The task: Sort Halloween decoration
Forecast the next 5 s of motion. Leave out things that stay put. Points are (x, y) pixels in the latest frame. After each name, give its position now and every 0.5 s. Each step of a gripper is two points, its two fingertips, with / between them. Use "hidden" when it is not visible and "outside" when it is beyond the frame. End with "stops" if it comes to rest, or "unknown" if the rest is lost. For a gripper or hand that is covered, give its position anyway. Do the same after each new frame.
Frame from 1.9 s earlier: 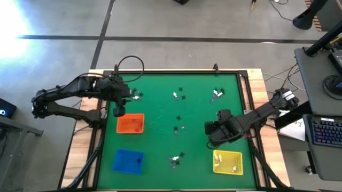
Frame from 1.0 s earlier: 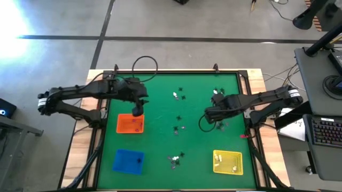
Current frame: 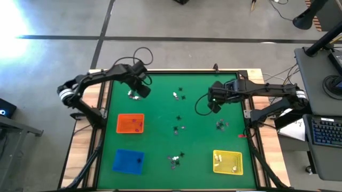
robot's left gripper: (140, 90)/(143, 92) (139, 94)/(142, 95) (139, 94)/(143, 95) (140, 95)/(142, 95) (140, 94)/(140, 94) (137, 94)/(137, 94) (140, 100)/(140, 100) (136, 122)/(136, 122) (131, 145)/(131, 145) (127, 159)/(127, 159) (129, 161)/(129, 161)
robot's right gripper: (218, 97)/(220, 95) (215, 95)/(217, 93) (215, 95)/(217, 93) (215, 95)/(217, 93) (214, 95)/(216, 93) (213, 95)/(215, 93) (213, 94)/(215, 92) (213, 94)/(215, 92) (213, 95)/(215, 93) (211, 102)/(214, 100) (211, 105)/(213, 103)

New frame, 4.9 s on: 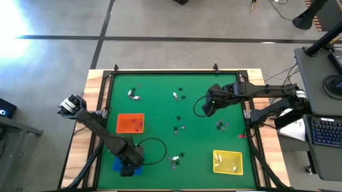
robot's left gripper: (129, 161)/(129, 161) (129, 159)/(129, 162) (134, 146)/(134, 150) (137, 121)/(138, 124) (129, 110)/(131, 113) stops
robot's right gripper: (211, 105)/(213, 103) (211, 105)/(213, 104) (212, 101)/(214, 100) (216, 91)/(218, 89) (218, 87)/(221, 86) (219, 92)/(221, 91) (219, 92)/(222, 91) (220, 94)/(223, 94) (220, 95)/(222, 94) (221, 98)/(223, 97) (220, 98)/(222, 97)

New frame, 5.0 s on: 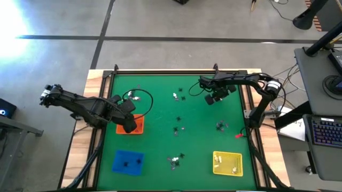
robot's right gripper: (220, 98)/(222, 97) (219, 100)/(220, 98) (220, 99)/(220, 98) (220, 101)/(221, 98) (220, 100)/(221, 97) (221, 99)/(222, 98) (223, 99)/(223, 99) (220, 96)/(221, 96) (219, 106)/(219, 106) (222, 130)/(222, 130) (222, 138)/(222, 138)

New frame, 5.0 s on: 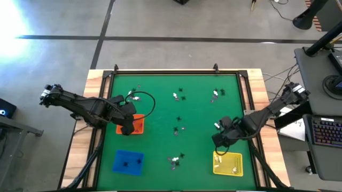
robot's left gripper: (132, 113)/(133, 116) (131, 114)/(133, 118) (131, 115)/(132, 118) (131, 115)/(132, 118) (132, 115)/(133, 118) (131, 116)/(133, 119) (131, 116)/(132, 119) (132, 116)/(133, 119) (132, 116)/(133, 119) (135, 117)/(136, 120) (149, 120)/(151, 123)
robot's right gripper: (222, 138)/(222, 138) (216, 129)/(218, 128) (216, 125)/(218, 123) (216, 125)/(219, 123) (217, 124)/(218, 124) (214, 130)/(215, 130) (222, 150)/(223, 149) (226, 161)/(226, 161) (225, 160)/(227, 158) (220, 156)/(223, 153) (215, 144)/(218, 142)

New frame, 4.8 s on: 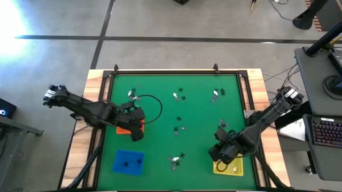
robot's left gripper: (144, 119)/(145, 123) (156, 118)/(157, 122) (176, 121)/(176, 126) (181, 125)/(181, 129) (183, 125)/(183, 130) (184, 125)/(184, 128) (184, 128)/(184, 129) (183, 128)/(183, 128) (178, 127)/(178, 127) (168, 126)/(168, 126) (152, 123)/(152, 123)
robot's right gripper: (215, 149)/(217, 147) (220, 137)/(224, 135) (222, 134)/(226, 132) (223, 133)/(227, 131) stops

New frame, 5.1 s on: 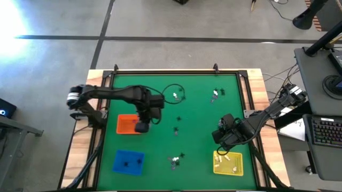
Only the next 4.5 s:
robot's left gripper: (148, 124)/(148, 124) (135, 127)/(135, 127) (133, 125)/(133, 125) (132, 124)/(132, 124) (134, 122)/(134, 124) (136, 112)/(136, 115) (134, 110)/(134, 113) (130, 110)/(131, 113) stops
robot's right gripper: (221, 131)/(225, 130) (221, 131)/(225, 130) (221, 131)/(225, 130) (221, 132)/(225, 130) (215, 126)/(219, 125) (206, 113)/(209, 112) (192, 94)/(195, 92) (180, 86)/(182, 83) (177, 87)/(179, 84) (179, 88)/(180, 84)

